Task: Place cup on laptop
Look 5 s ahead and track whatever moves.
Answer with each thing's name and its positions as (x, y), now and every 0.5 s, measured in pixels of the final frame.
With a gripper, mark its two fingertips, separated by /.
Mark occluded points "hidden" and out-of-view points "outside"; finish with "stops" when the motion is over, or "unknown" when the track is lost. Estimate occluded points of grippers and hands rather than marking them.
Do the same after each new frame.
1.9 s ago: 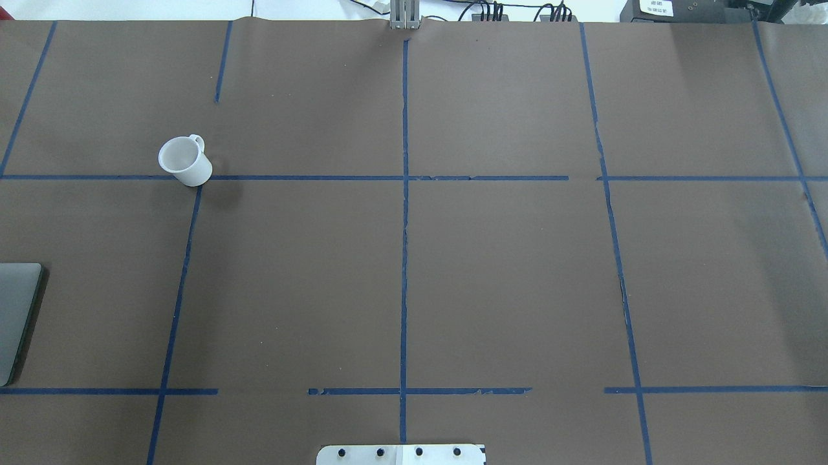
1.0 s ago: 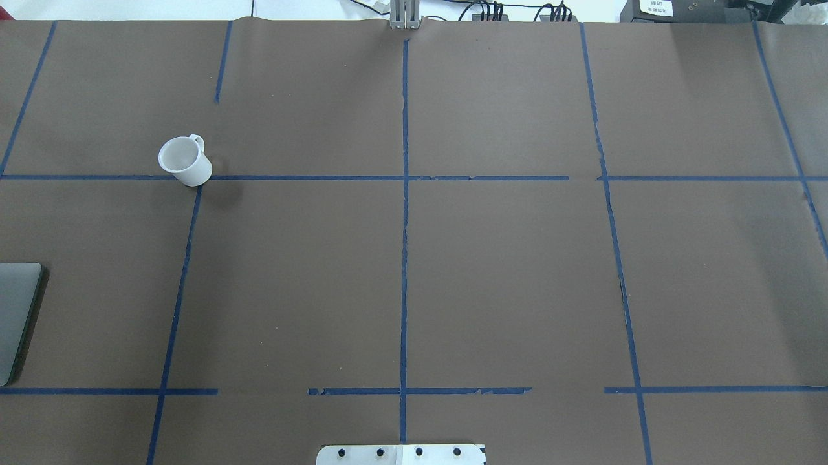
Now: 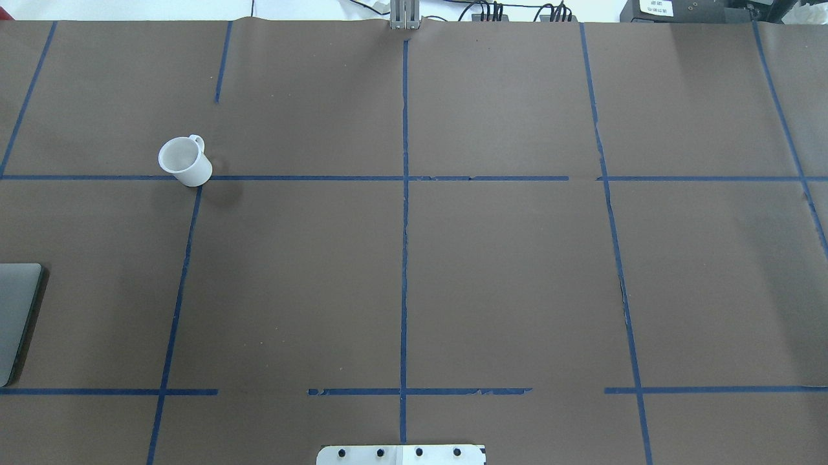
white cup: (185, 160) (185, 160) (185, 160) (177, 163) (141, 176) (105, 190) (41, 226) hidden hidden hidden hidden
gripper: outside outside outside (205, 144)/(182, 136) (167, 157)/(150, 152) (129, 171)/(118, 167) (69, 207)/(61, 204) outside outside outside outside

